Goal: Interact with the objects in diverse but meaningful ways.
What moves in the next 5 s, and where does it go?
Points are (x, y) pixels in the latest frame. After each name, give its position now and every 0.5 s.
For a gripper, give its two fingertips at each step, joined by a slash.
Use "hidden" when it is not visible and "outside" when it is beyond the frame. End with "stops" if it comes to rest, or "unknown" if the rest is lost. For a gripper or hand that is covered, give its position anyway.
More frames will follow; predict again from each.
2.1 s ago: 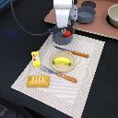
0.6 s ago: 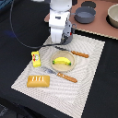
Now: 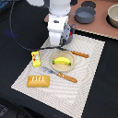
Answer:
gray two-handled pot: (63, 35) (62, 35) (62, 34) (62, 34) (63, 33) (65, 30) (68, 22) (72, 8) (70, 0) hidden hidden
red toy strawberry: (67, 34) (67, 34) (67, 34) (67, 33) (68, 32) (69, 31) hidden hidden hidden hidden hidden
gripper: (58, 43)/(61, 33) (58, 41)/(59, 36) (58, 39)/(58, 39) (59, 39)/(59, 39) (60, 37)/(60, 37) (60, 35)/(60, 35) (65, 26)/(65, 26) (74, 7)/(74, 7) outside outside outside

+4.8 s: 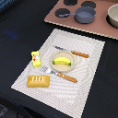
gray two-handled pot: hidden (60, 0) (61, 0) (61, 0) (61, 0) (61, 1) (62, 3) (62, 6) (61, 7) stops
red toy strawberry: hidden hidden hidden hidden hidden hidden (61, 0) (61, 3) (61, 4) stops
gripper: outside outside outside outside outside outside (63, 4)/(63, 4) (63, 8)/(63, 8) (62, 10)/(62, 10) stops

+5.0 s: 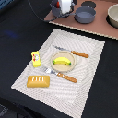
gripper: (62, 10)/(62, 10) (62, 11)/(62, 9) (63, 13)/(61, 6) (67, 6)/outside (68, 3)/outside outside outside (59, 5)/outside (50, 24)/(57, 14) (40, 40)/(52, 32) (33, 49)/(48, 42)

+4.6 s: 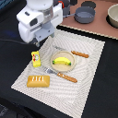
yellow toy butter block: (36, 59) (36, 59) (36, 59) (36, 59) (36, 59) (37, 58) (38, 56) (40, 54) (42, 50) (44, 48) (46, 47)
wooden-handled fork: (59, 74) (59, 74) (59, 74) (59, 74) (59, 74) (60, 74) (61, 73) (63, 73) (62, 74) (61, 77) (61, 77)
toy banana: (62, 61) (62, 61) (62, 61) (62, 61) (62, 61) (63, 61) (63, 61) (64, 60) (64, 60) (63, 61) (63, 61)
gripper: (39, 42)/(51, 35) (33, 50)/(47, 43) (30, 53)/(45, 47) (27, 58)/(42, 52) (28, 60)/(40, 55) (31, 59)/(37, 57) (34, 57)/(40, 55) (36, 53)/(42, 50) (38, 49)/(44, 46) (40, 47)/(46, 44) (41, 46)/(47, 43)

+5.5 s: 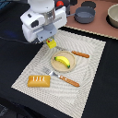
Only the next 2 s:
yellow toy butter block: (50, 41) (52, 37) (50, 35) (44, 37) (43, 36)
gripper: (46, 40)/(52, 37) (51, 33)/(56, 30) (46, 34)/(51, 31) (41, 36)/(45, 33) (40, 35)/(44, 32)

